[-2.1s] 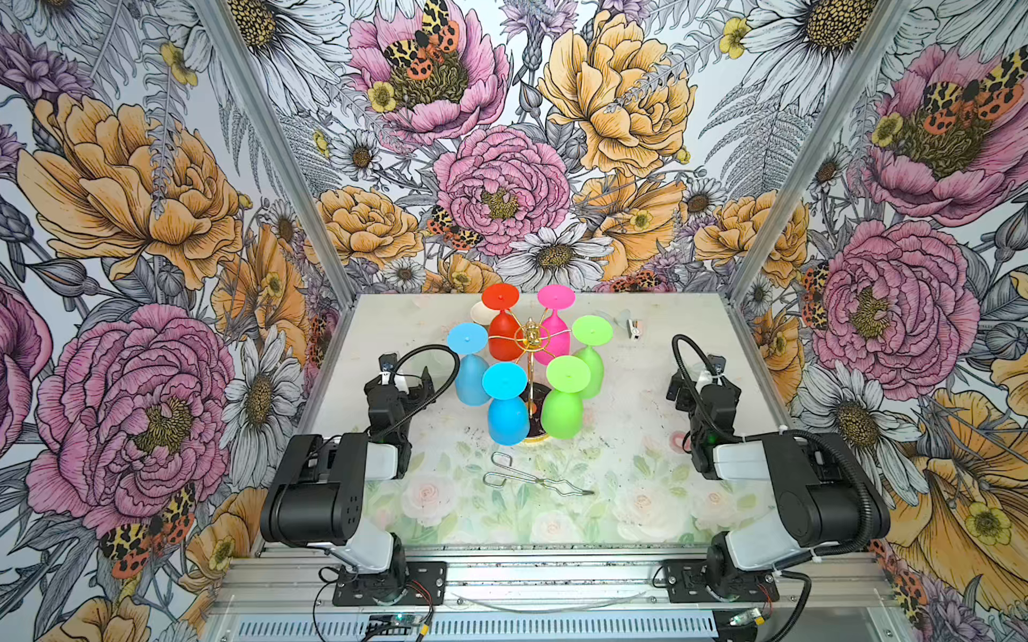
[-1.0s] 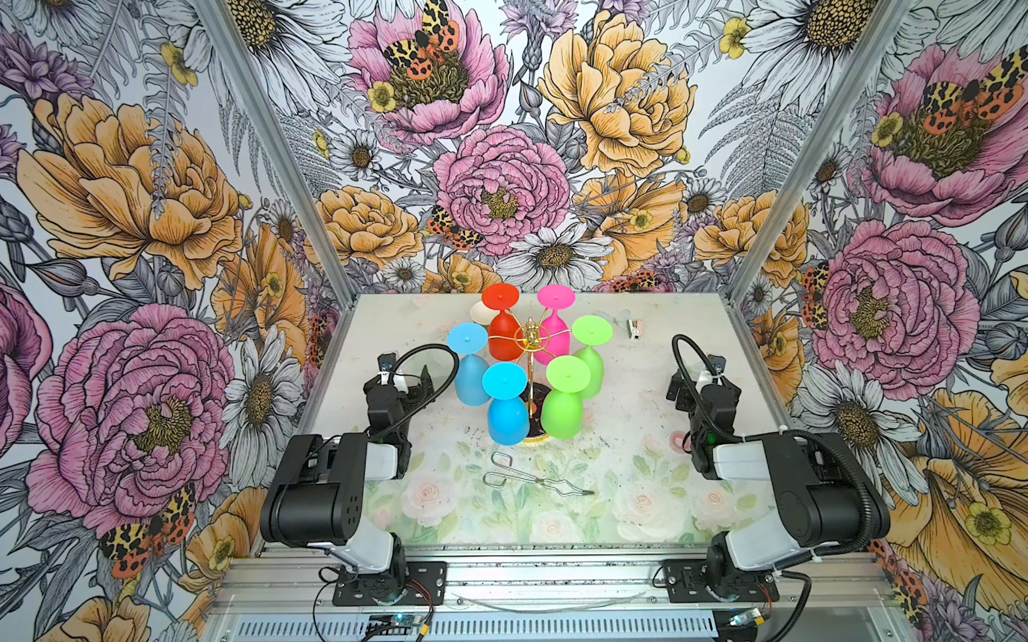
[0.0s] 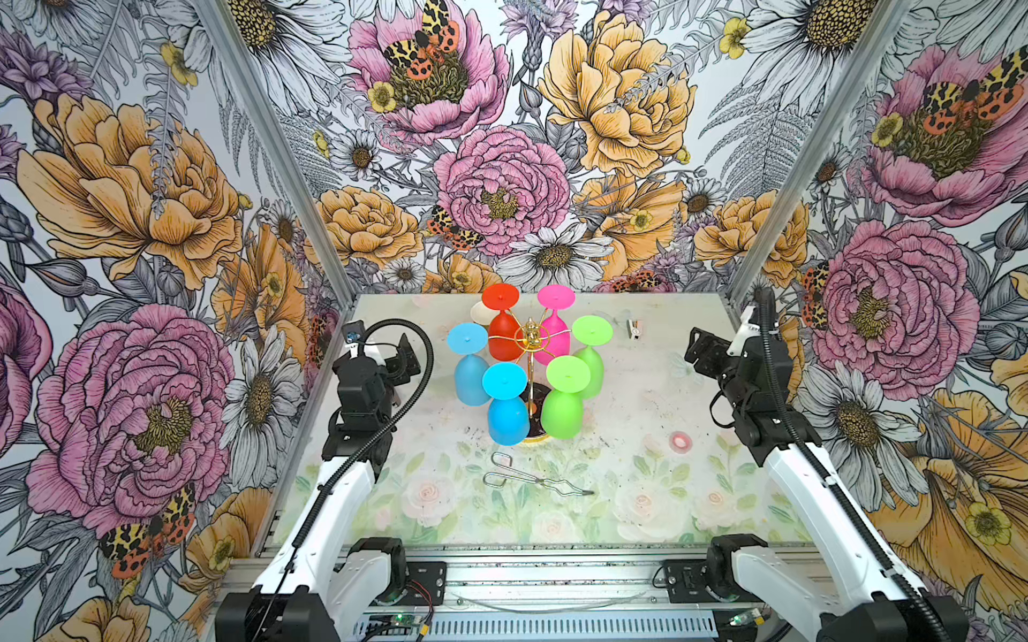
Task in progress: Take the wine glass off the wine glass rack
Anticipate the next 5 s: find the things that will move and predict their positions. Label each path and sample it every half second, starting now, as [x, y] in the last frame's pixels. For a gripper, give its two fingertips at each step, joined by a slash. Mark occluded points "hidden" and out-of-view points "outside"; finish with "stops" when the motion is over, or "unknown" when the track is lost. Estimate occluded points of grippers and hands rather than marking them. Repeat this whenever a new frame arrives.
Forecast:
green plastic wine glass: [564, 400] [564, 400] [564, 400] [564, 400] [564, 400] [562, 398] [569, 385] [567, 387] [564, 382] [560, 377] [555, 375]
robot's left gripper: [358, 349]/[404, 337] [375, 355]/[423, 350] [397, 360]/[442, 361] stops
robot's right gripper: [694, 331]/[728, 344] [647, 323]/[665, 333] [608, 350]/[617, 355] [589, 365]/[596, 369] [580, 372]/[586, 376] [580, 373]/[583, 375] [580, 370]/[580, 370] [579, 370]/[579, 370] [577, 362]/[578, 363] [576, 358]/[576, 358] [571, 353]/[571, 354]

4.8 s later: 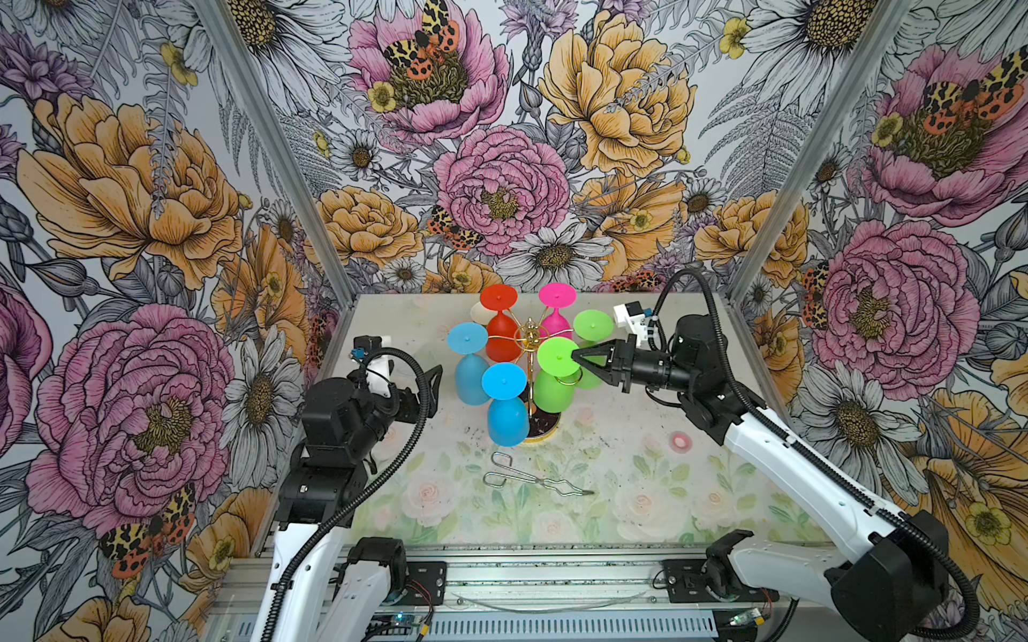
green plastic wine glass: [556, 374] [554, 376] [552, 382] [554, 390] [563, 405] [574, 414] [585, 412] [594, 409] [598, 407] stops
robot's left gripper: [394, 363]/[440, 369] [394, 363]/[440, 369] [396, 364]/[442, 370] [396, 356]/[442, 362] [432, 352]/[467, 359] [504, 393]/[531, 405] [548, 404]/[570, 415] [574, 404]/[592, 410] [589, 408]/[597, 411] [595, 412]/[599, 413] [601, 412]/[602, 413]
robot's right gripper: [573, 355]/[573, 355] [568, 356]/[569, 356] [562, 362]/[562, 362] [565, 371]/[566, 372] [573, 390]/[574, 390] [590, 407]/[590, 407] [605, 402]/[605, 402] [610, 403]/[610, 403] [614, 402]/[614, 402] [619, 400]/[619, 400] [624, 400]/[624, 400]

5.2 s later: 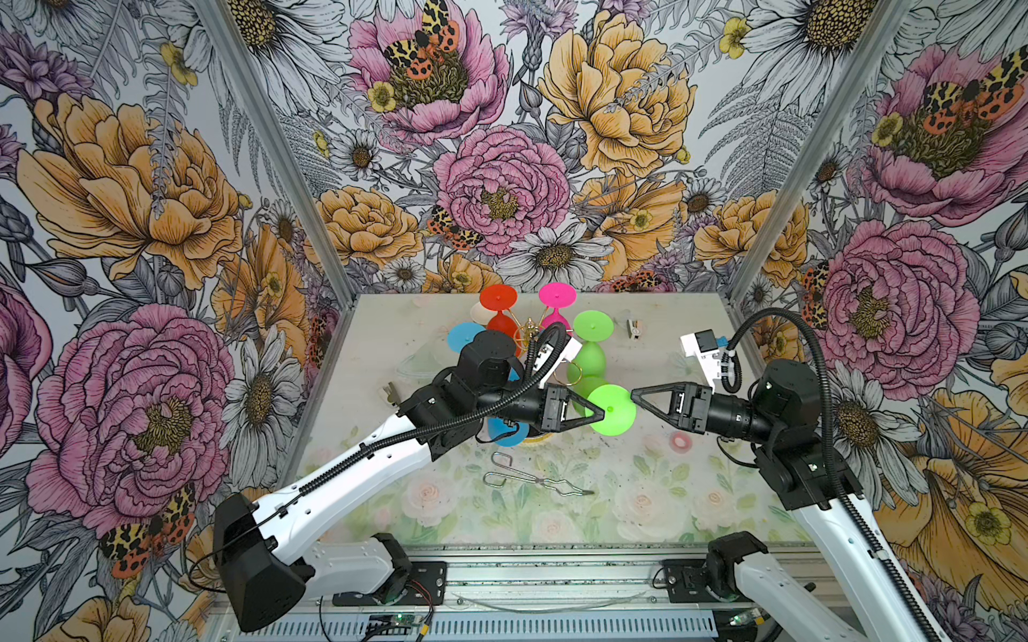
green plastic wine glass: [604, 406] [612, 409] [625, 408] [645, 423] [638, 428] [629, 428] [627, 419] [629, 410] [631, 409] [634, 406] [636, 403]
robot's left gripper: [602, 415]/[603, 416] [611, 430]/[612, 430] [621, 444]/[622, 446] [628, 480]/[629, 482] [611, 484]/[610, 486] [593, 466]/[592, 467] [593, 452]/[593, 454] [595, 443]/[595, 444] [595, 440]/[594, 441] [595, 439]/[593, 442] [601, 443]/[587, 463]
robot's right gripper: [631, 393]/[632, 394] [668, 365]/[671, 374] [674, 375]/[681, 393] [686, 404]/[704, 423] [679, 383]/[699, 400] [664, 369]/[681, 383] [648, 388]/[663, 397] [652, 395]/[660, 399] [657, 398]/[659, 399] stops

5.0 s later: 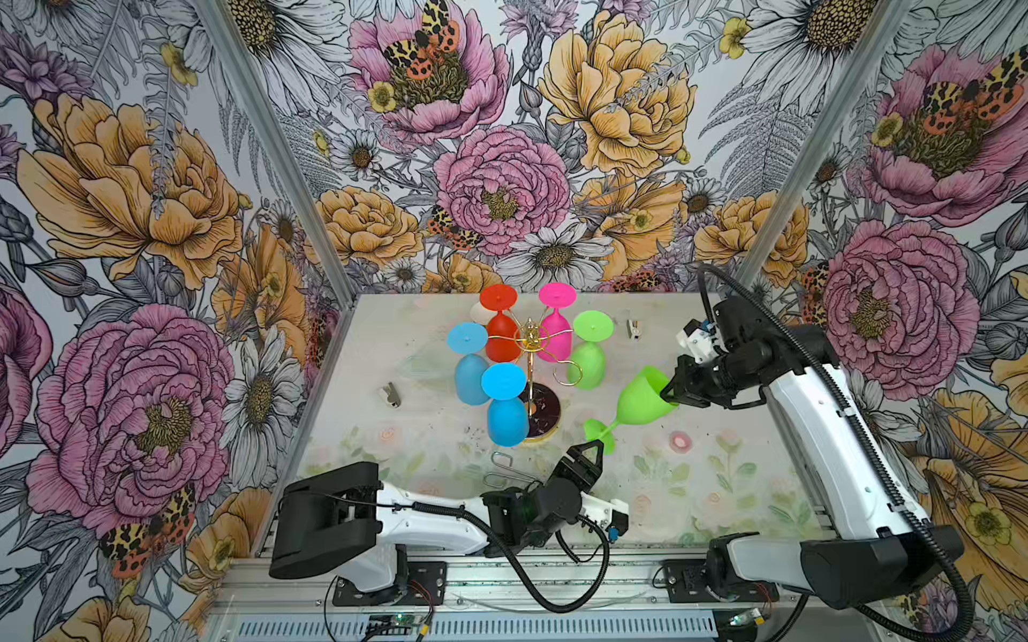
green plastic wine glass: [636, 403] [661, 393] [658, 367] [647, 343] [625, 330] [607, 330] [600, 335] stops
robot's left gripper: [601, 443]/[587, 463] [589, 416]/[599, 457] [544, 387]/[584, 428] [480, 368]/[527, 391] [424, 362]/[473, 369] [398, 367]/[448, 365] [400, 373]/[448, 370] [401, 376]/[448, 373] [405, 378]/[452, 376] [406, 378]/[453, 376] [415, 379]/[460, 380]
robot's right gripper: [664, 396]/[665, 396] [690, 386]/[691, 386] [688, 353]/[689, 353] [670, 333]/[671, 333] [645, 321]/[646, 321] [625, 319]/[626, 319] [618, 323]/[619, 323] [615, 322]/[618, 322] [610, 322]/[620, 322] [615, 307]/[636, 307] [628, 303]/[646, 309]

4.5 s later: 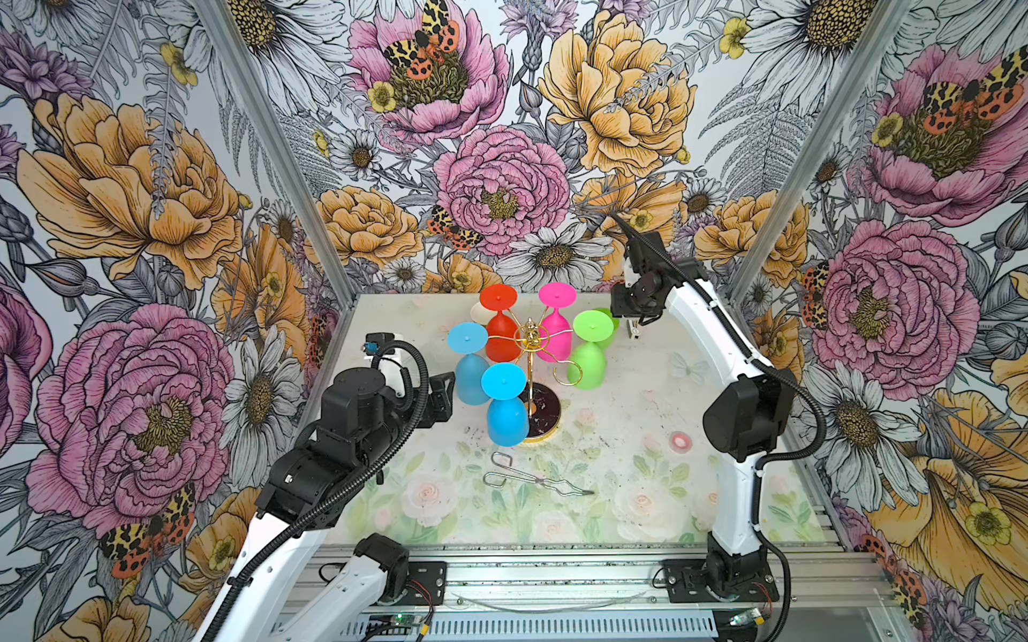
robot's right gripper: [614, 308]/[635, 308] [628, 303]/[648, 308] [616, 307]/[630, 315] [608, 318]/[618, 325] [605, 323]/[612, 328] [605, 322]/[607, 324] [604, 317]/[605, 318] [602, 315]/[603, 316] [597, 314]/[598, 314] [590, 317]/[591, 317] [584, 320]/[584, 321]

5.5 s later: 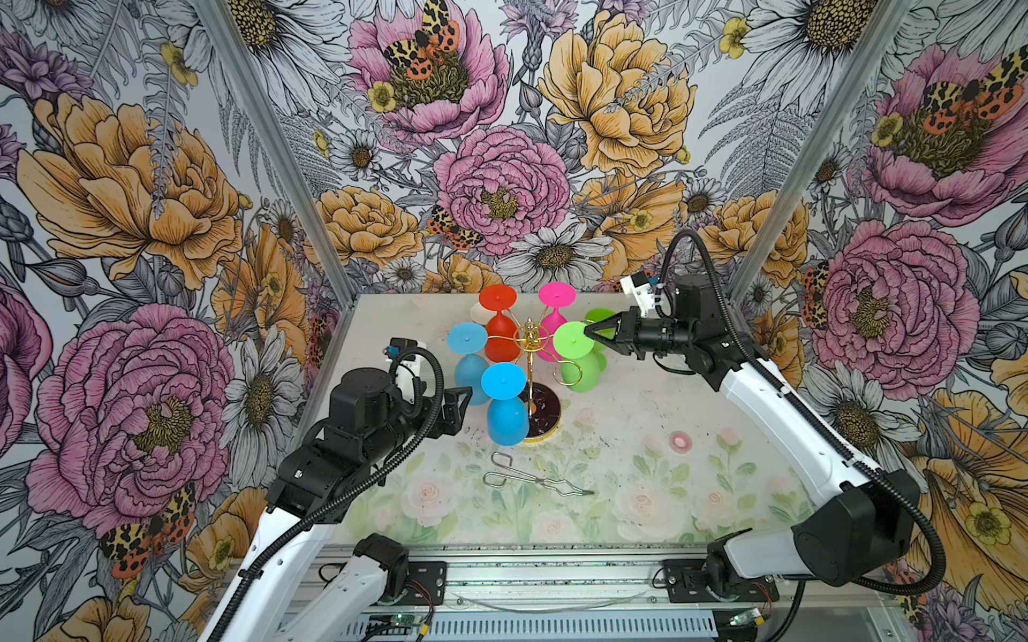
green plastic wine glass: [578, 356] [583, 363] [608, 376] [630, 406] [630, 417] [619, 416] [612, 412] stops
robot's left gripper: [426, 385]/[469, 391] [440, 384]/[480, 394] [458, 377]/[490, 388] [495, 372]/[524, 388] [557, 382]/[582, 401] [583, 390]/[603, 403] [591, 400]/[606, 409] [600, 411]/[606, 414] stops
robot's right gripper: [585, 331]/[586, 331] [593, 336]/[594, 337] [614, 352]/[614, 352] [630, 383]/[630, 384] [630, 398]/[631, 398] [620, 398]/[621, 398] [618, 394]/[619, 394] [619, 392]/[620, 392] [621, 392]/[621, 391] [623, 390]/[626, 389] [628, 384]/[638, 381]

